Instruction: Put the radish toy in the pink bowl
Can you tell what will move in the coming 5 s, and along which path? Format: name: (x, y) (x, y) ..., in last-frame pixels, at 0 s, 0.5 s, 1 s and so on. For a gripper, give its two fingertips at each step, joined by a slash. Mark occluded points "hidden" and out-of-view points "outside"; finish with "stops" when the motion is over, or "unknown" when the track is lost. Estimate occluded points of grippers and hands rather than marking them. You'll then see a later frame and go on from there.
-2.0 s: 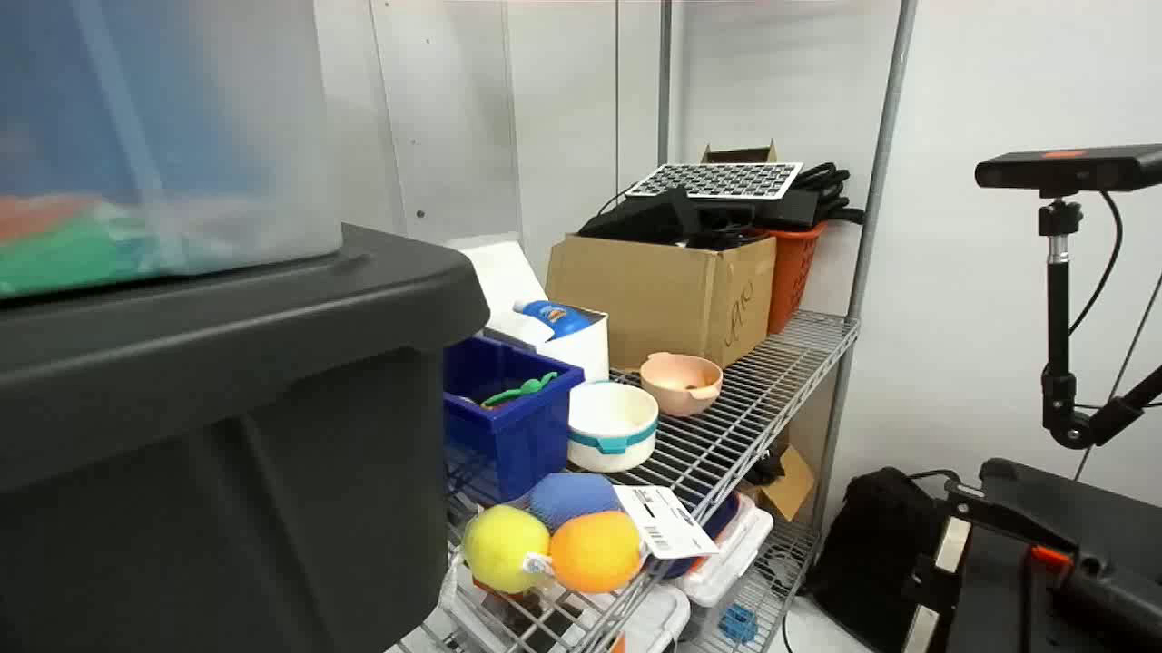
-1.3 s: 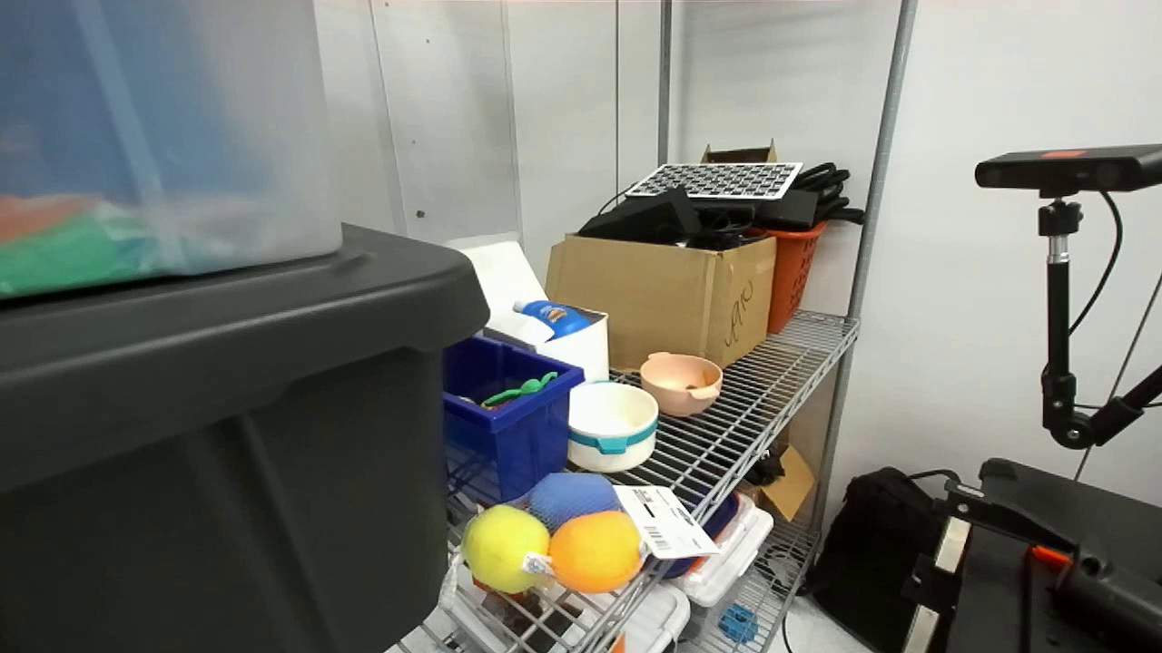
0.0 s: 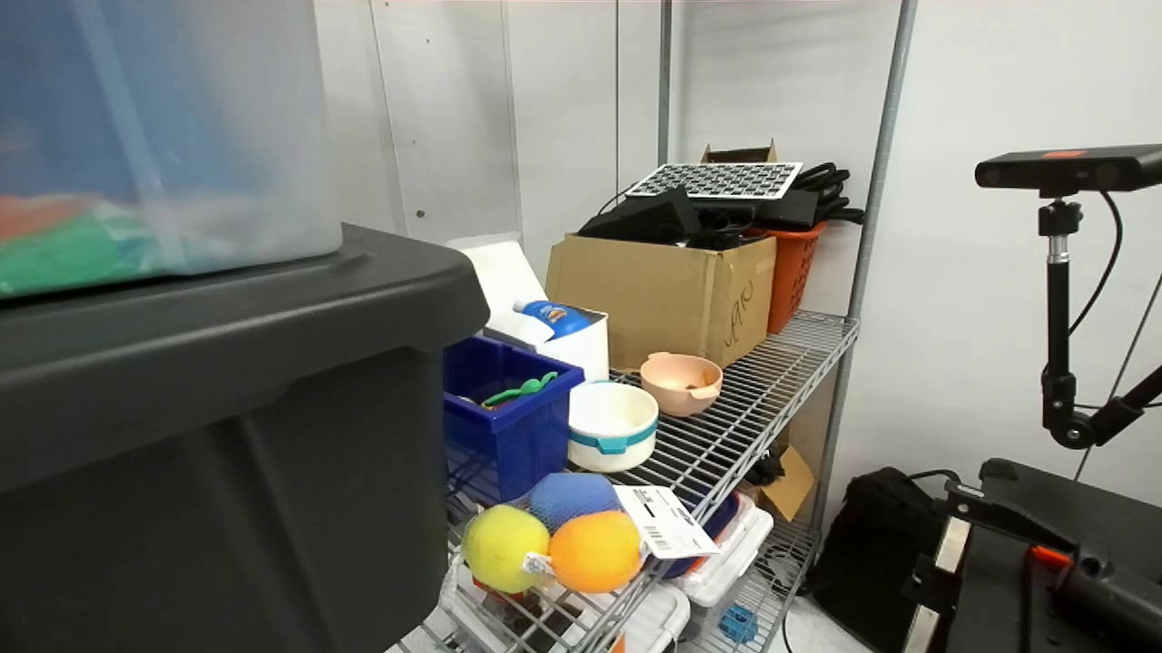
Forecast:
gripper: outside (1015, 55)/(1006, 29) (979, 123)/(942, 122) (886, 251)/(837, 276) (836, 349)/(786, 387) (810, 399)/(765, 445) (785, 406)/(740, 452) (729, 392)/(678, 434) (672, 381)/(617, 419) (626, 371)/(569, 408) (604, 351)/(546, 384)

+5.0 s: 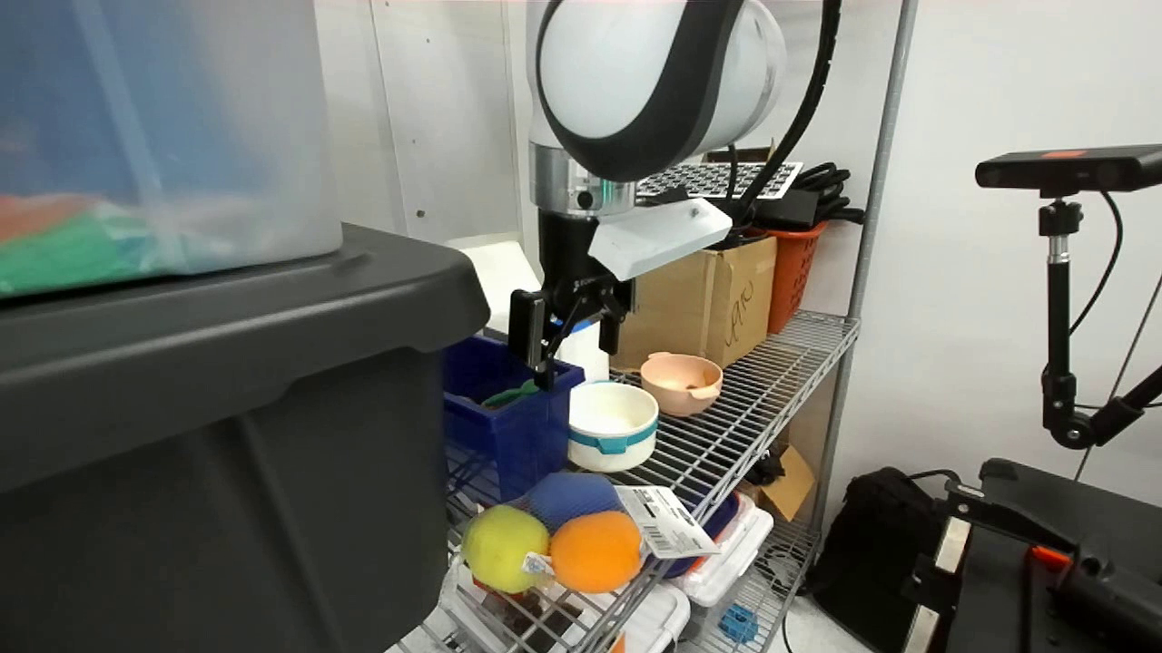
magenta radish toy with green leaves: (514, 397) (514, 397) (514, 397) (514, 397) (514, 397) (514, 397) (517, 397) (521, 384) (524, 370) (533, 344) (552, 291)
gripper: (604, 351)/(546, 384) (598, 363)/(539, 400) (580, 358)/(519, 394) (570, 348)/(508, 382) (568, 359)/(506, 393) (559, 362)/(497, 396) (548, 381)/(505, 406) (528, 390)/(519, 395) (534, 369)/(529, 371) (541, 317)/(536, 319) (554, 264)/(549, 264)

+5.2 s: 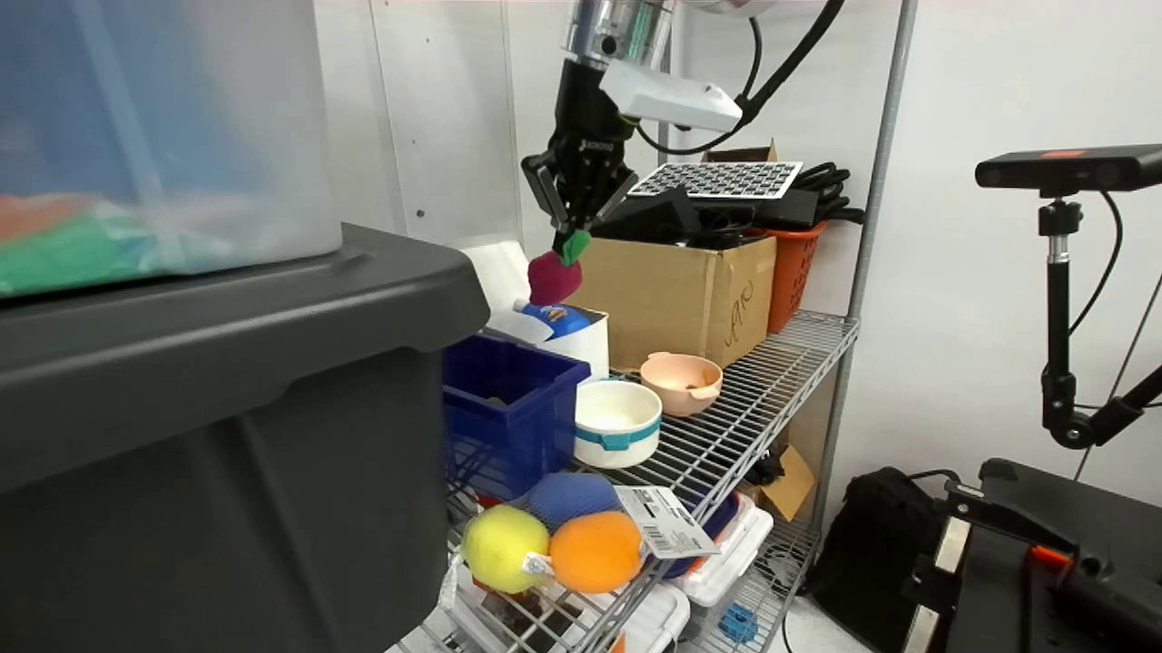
magenta radish toy with green leaves: (559, 270) (607, 260) (641, 258) (674, 285) (679, 296) (676, 287) (658, 348) (655, 361) stops
gripper: (568, 251)/(563, 252) (617, 242)/(613, 243) (650, 242)/(646, 242) (683, 272)/(679, 272) (687, 281)/(684, 281) (683, 273)/(679, 274) (697, 269)/(672, 273) (707, 253)/(658, 259) (709, 250)/(659, 256) (720, 266)/(670, 273) (725, 270)/(675, 278)

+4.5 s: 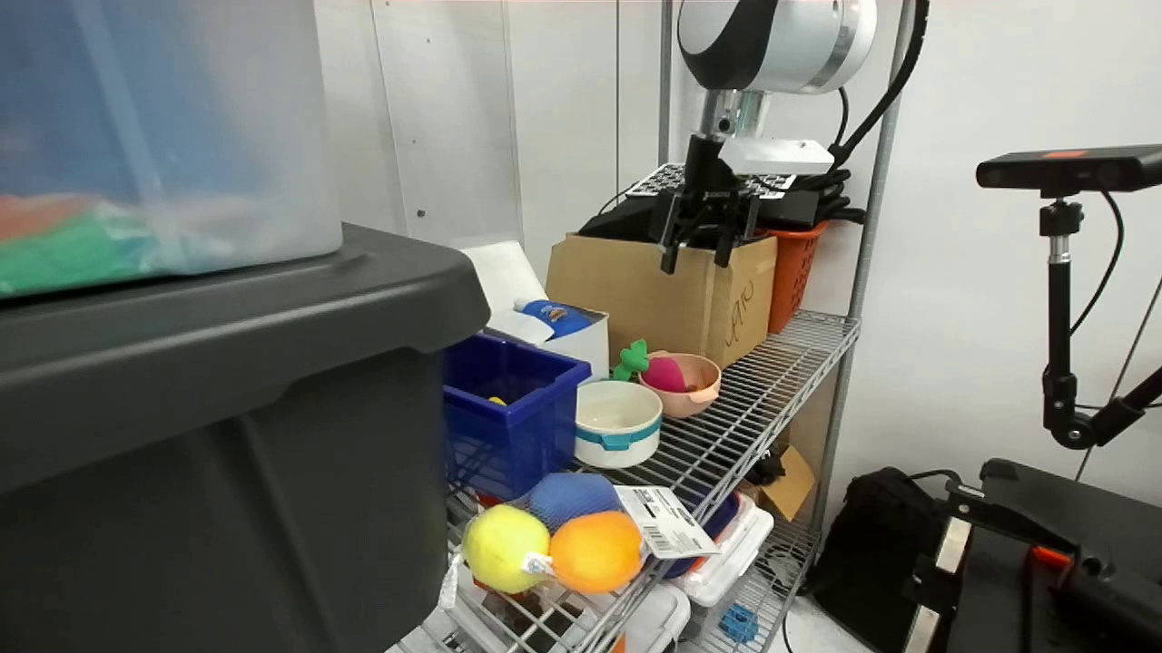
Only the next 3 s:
gripper: (719, 265)/(670, 272) (724, 270)/(675, 278) (728, 257)/(678, 264) (739, 262)/(688, 270) (753, 256)/(704, 265) (805, 239)/(766, 251) (863, 183)/(835, 187)

